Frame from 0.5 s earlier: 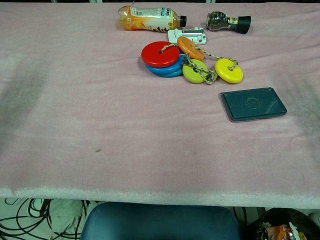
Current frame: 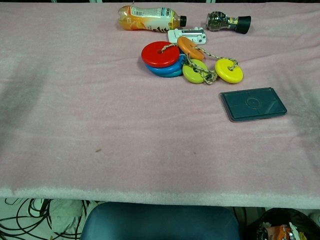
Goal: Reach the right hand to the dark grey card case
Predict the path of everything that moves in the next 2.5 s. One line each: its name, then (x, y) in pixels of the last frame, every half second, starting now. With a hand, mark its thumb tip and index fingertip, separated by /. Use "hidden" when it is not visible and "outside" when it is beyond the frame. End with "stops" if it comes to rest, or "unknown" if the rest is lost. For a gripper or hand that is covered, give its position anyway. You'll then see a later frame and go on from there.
five-fingered robot hand: outside (319, 100)/(306, 48) (265, 121)/(246, 78) (255, 121)/(240, 84) (253, 123)/(242, 90) (251, 123)/(242, 91)

